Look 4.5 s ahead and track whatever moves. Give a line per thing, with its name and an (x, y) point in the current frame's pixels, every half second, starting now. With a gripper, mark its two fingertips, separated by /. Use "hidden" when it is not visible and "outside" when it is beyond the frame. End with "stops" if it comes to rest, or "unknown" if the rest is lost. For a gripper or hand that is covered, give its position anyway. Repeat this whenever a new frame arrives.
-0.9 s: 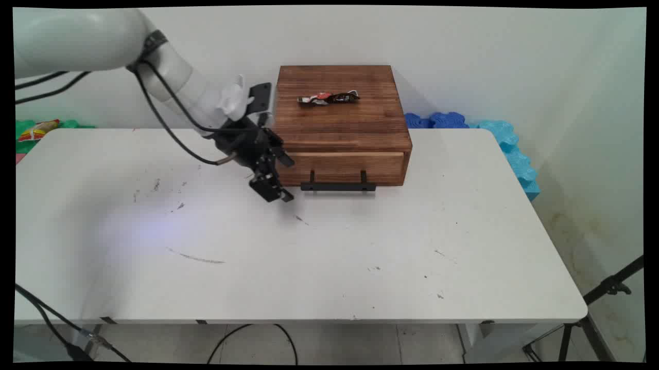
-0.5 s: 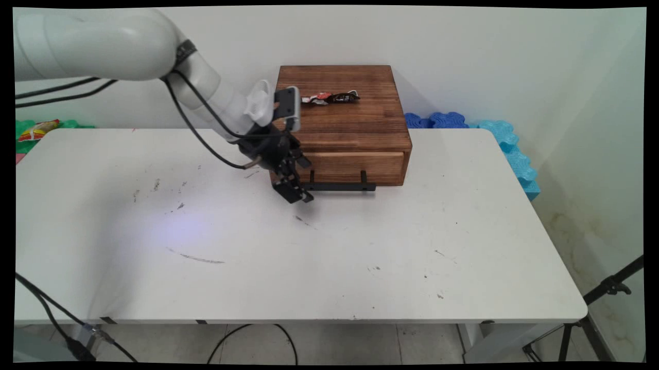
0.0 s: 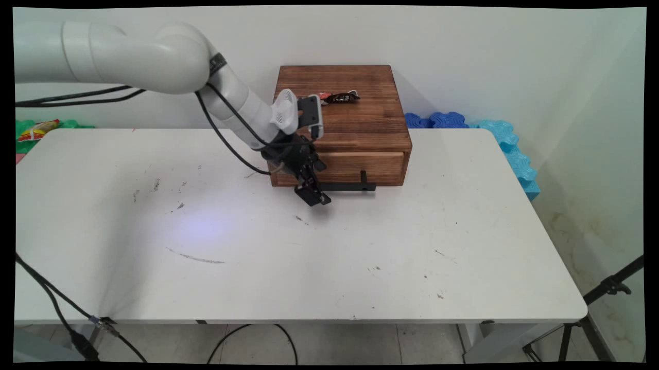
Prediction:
wooden drawer with black handle: (337, 144) (337, 144) (337, 144) (337, 146) (337, 151) (338, 160) (339, 172) (340, 184) (341, 197) (342, 208)
black robot gripper: (324, 169)/(328, 201) (331, 174)/(336, 206) (332, 181)/(338, 213) (333, 188)/(339, 221) (332, 197)/(339, 232) (332, 209)/(339, 247) (331, 225)/(337, 264) (330, 242)/(335, 284) (328, 260)/(333, 305) (327, 274)/(332, 322)

